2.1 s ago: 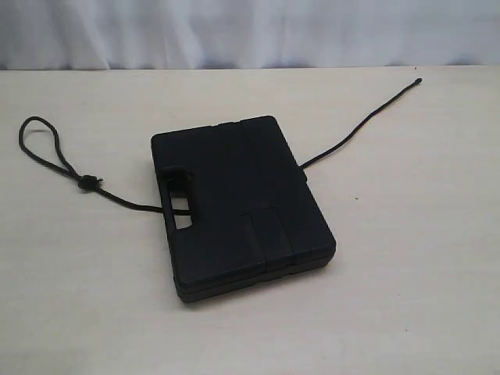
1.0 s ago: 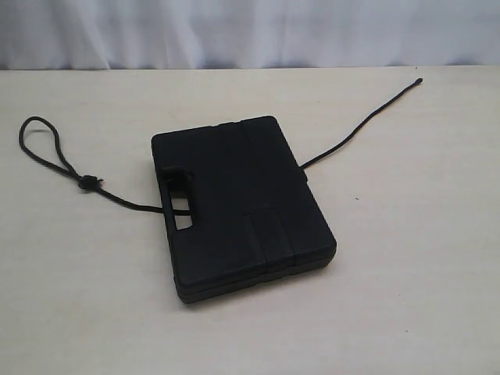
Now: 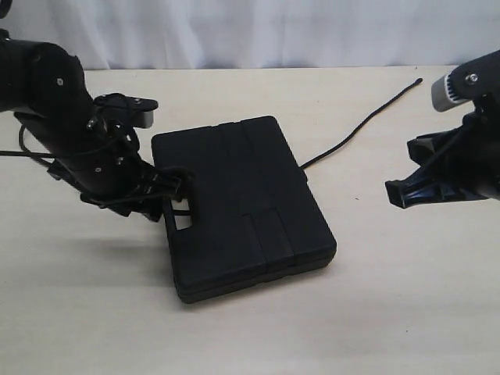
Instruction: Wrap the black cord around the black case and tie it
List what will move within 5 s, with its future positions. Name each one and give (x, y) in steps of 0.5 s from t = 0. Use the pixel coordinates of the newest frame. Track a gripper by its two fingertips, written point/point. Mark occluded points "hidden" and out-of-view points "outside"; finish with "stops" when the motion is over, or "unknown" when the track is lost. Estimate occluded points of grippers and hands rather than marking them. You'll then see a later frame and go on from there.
black plastic case: (242, 206) (242, 206) (240, 204) (232, 191) (219, 171) (227, 165) (240, 158) (243, 155) (240, 157) (239, 155) (237, 152)
black cord with loop: (209, 164) (209, 164) (205, 171) (202, 178) (207, 171) (209, 170) (212, 167) stops
robot's left gripper: (131, 214)/(159, 220) (156, 210)/(188, 211) (173, 200)/(186, 199) (184, 145)/(198, 144) (162, 138)/(177, 132) (178, 129)/(192, 121) (197, 115)/(209, 104) (199, 105)/(211, 93) (189, 106)/(206, 100) (20, 109)/(64, 117) (39, 202)/(71, 177)
robot's right gripper: (414, 149)/(417, 147) (410, 148)/(413, 146) (382, 157)/(387, 155) (276, 266)/(308, 209) (227, 250)/(265, 198) (229, 223)/(269, 166) (229, 247)/(278, 181) (234, 209)/(270, 172) (231, 214)/(267, 177) stops

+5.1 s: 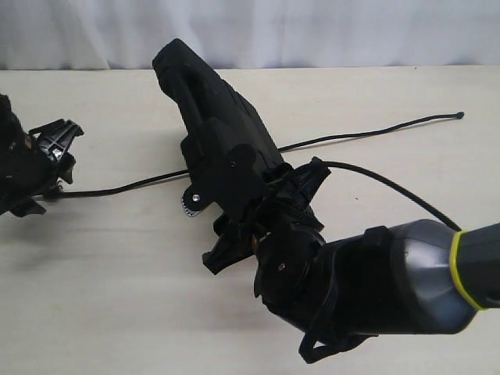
black plastic case: (237, 152) (237, 152) (238, 149) (247, 137) (255, 125) (266, 116) stops
black cord with loop: (211, 166) (211, 164) (214, 160) (230, 142) (246, 125) (247, 132) (253, 132) (260, 123) (258, 124) (256, 123) (257, 119)
robot's left gripper: (41, 209)/(67, 181) (36, 203)/(54, 172) (50, 190)/(54, 184) (73, 155)/(79, 155) (102, 110)/(107, 117) (107, 139)/(110, 146) (99, 127)/(101, 136) (135, 91)/(139, 100) (135, 130)/(138, 138) (133, 141)/(135, 148) (135, 126)/(139, 133)
robot's right gripper: (230, 212)/(267, 179) (230, 212)/(267, 179) (230, 212)/(267, 179) (230, 209)/(268, 177) (246, 183)/(288, 161) (263, 167)/(305, 150) stops

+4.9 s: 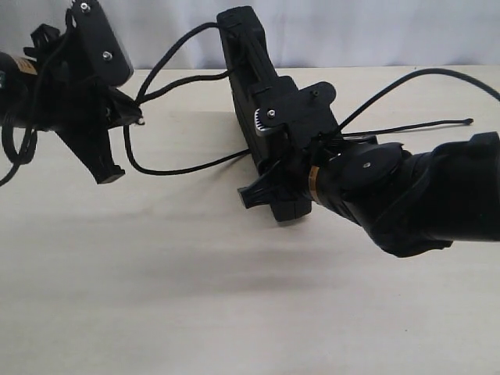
black plastic case: (266, 116) (266, 116) (265, 116) (259, 117) (251, 120) (248, 122) (238, 128) (238, 128) (238, 128) (238, 128) (236, 135)
black cord with loop: (256, 116) (259, 131) (265, 133) (271, 135) (274, 124) stops
robot's left gripper: (133, 111)/(137, 118) (141, 147)/(143, 154) (163, 150)/(165, 157) (195, 163)/(197, 170) (183, 119)/(186, 126) (188, 110)/(192, 116) (179, 95)/(184, 100) (179, 95)/(184, 100) stops
robot's right gripper: (262, 170)/(303, 152) (262, 170)/(302, 152) (262, 170)/(302, 152) (262, 174)/(300, 150) (265, 178)/(299, 149) (264, 181)/(301, 150) (225, 172)/(282, 141) (258, 16)/(302, 24) (341, 26)/(380, 26) (295, 60)/(326, 59) (282, 87)/(293, 85)

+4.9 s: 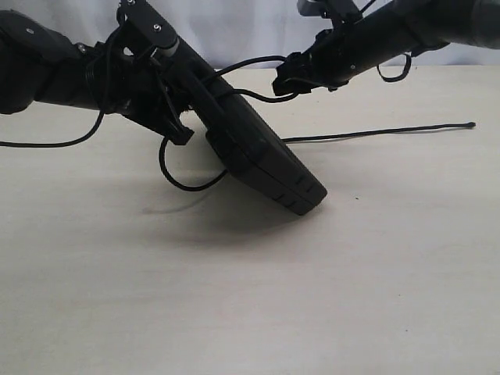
black plastic case: (238, 128) (227, 161) (217, 182) (214, 187) stops
black cord with loop: (277, 122) (276, 124) (273, 125) (272, 125) (272, 126) (272, 127) (273, 142) (274, 140) (274, 140) (267, 139) (256, 131)
robot's left gripper: (181, 98)/(186, 103) (169, 76)/(194, 109) (175, 117)/(191, 156) (170, 128)/(184, 165) (186, 116)/(203, 151) (193, 124)/(203, 141) (200, 146)/(203, 151) (206, 138)/(210, 142) (208, 137)/(211, 141) (208, 136)/(212, 141) (194, 111)/(197, 114)
robot's right gripper: (274, 89)/(300, 84) (287, 66)/(290, 66) (278, 56)/(281, 56) (276, 61)/(278, 61) (275, 65)/(277, 64) (273, 67)/(277, 67) (319, 49)/(357, 50) (428, 105)/(470, 112) (412, 117)/(442, 131) (404, 123)/(407, 124) (389, 103)/(392, 102)

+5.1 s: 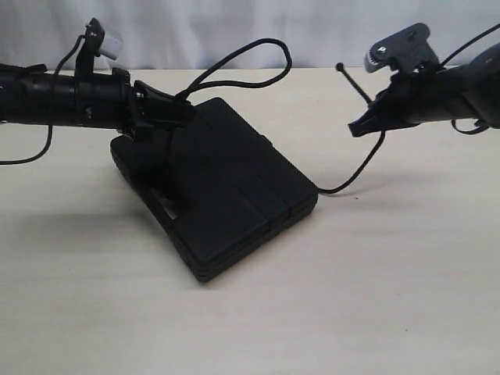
black cord with loop: (254, 130) (232, 134) (227, 139) stops
robot's left gripper: (191, 109)/(194, 112) (170, 107)/(173, 109) (164, 118)/(167, 118) (170, 122)/(173, 121) (168, 104)/(170, 100) (186, 107)/(188, 103) (205, 121)/(207, 118) (216, 149)/(221, 149) (169, 90)/(183, 89) (182, 68)/(205, 60) (205, 77)/(229, 72)
robot's right gripper: (372, 110)/(375, 109) (288, 126)/(290, 123) (277, 113)/(279, 110) (273, 115)/(275, 113) (278, 114)/(281, 112) (268, 130)/(270, 129) (245, 109)/(248, 108) (240, 109)/(243, 108) stops

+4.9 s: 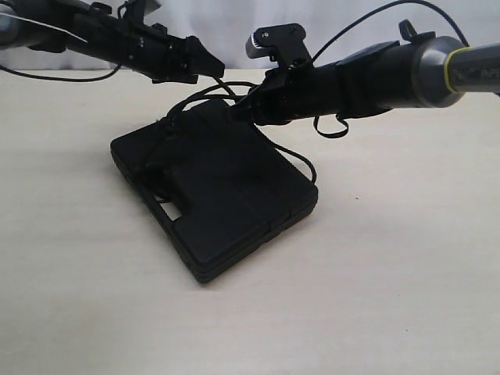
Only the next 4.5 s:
black cord with loop: (227, 141) (228, 139) (233, 135) (239, 131) (244, 130) (249, 130) (252, 131) (261, 137) (261, 140) (269, 148)
robot's left gripper: (200, 76)/(225, 71) (233, 72)/(241, 71) (238, 68)/(238, 68) (245, 20)/(246, 20) (273, 14)/(273, 14) (296, 8)/(296, 8) (296, 8)/(297, 8) (185, 71)/(210, 83) (123, 191)/(156, 196) (143, 203)/(170, 201)
robot's right gripper: (238, 109)/(241, 109) (238, 109)/(241, 109) (227, 117)/(252, 111) (280, 59)/(307, 46) (330, 61)/(349, 50) (296, 92)/(307, 81) (286, 101)/(295, 91) (330, 68)/(333, 67) (338, 72)/(341, 71) (337, 75)/(340, 74)

